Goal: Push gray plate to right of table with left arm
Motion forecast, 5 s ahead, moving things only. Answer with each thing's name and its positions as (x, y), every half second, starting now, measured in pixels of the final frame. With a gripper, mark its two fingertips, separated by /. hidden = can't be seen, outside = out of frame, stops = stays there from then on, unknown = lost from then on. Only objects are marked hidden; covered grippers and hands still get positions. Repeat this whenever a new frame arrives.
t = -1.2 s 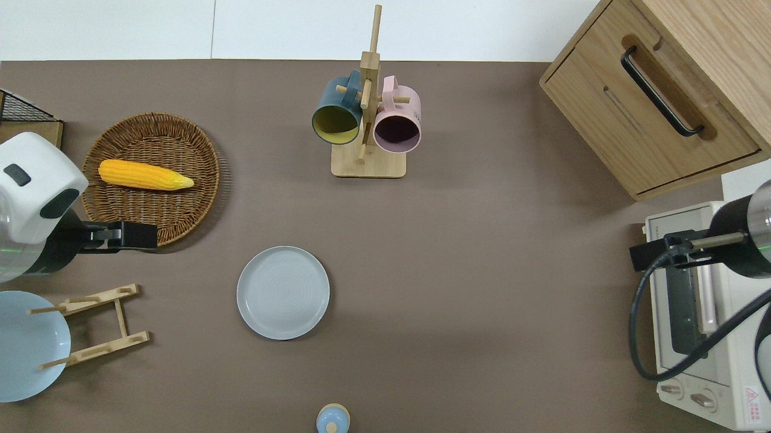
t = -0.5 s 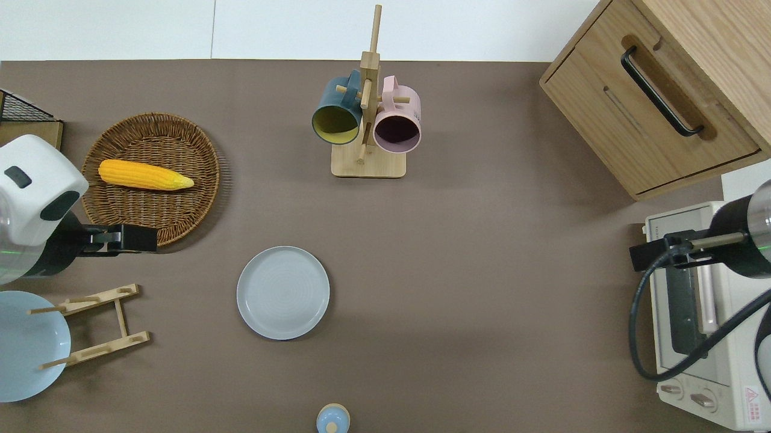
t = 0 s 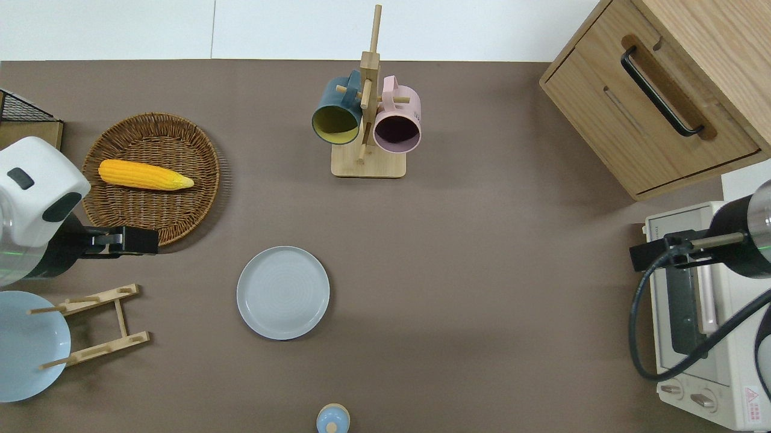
gray plate: (283, 292) (283, 292) (283, 292) (283, 292) (283, 292) (283, 292) (283, 292) (284, 293) (294, 293) (329, 296) (375, 299)
robot's left gripper: (152, 247)/(83, 252) (165, 260)/(101, 264) (193, 260)/(138, 262) (213, 268)/(164, 270) (238, 281)/(195, 283) (252, 290)/(214, 292) (251, 296)/(222, 297) (244, 298)/(236, 299) (246, 298)/(245, 298) (282, 300)/(281, 300) (329, 308)/(328, 308)

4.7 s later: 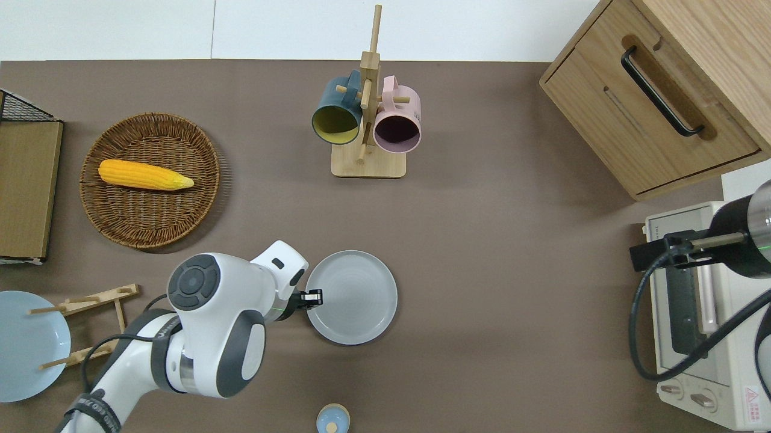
gray plate: (352, 297) (395, 301) (428, 299) (458, 296) stops
robot's left gripper: (307, 304)/(307, 304) (351, 310)/(350, 310) (388, 308)/(387, 309) (415, 307)/(414, 307) (433, 306)/(413, 310) (446, 302)/(405, 309) (397, 284)/(352, 288) (299, 250)/(251, 252) (248, 229)/(192, 231) (187, 233)/(122, 234) (167, 245)/(98, 246)

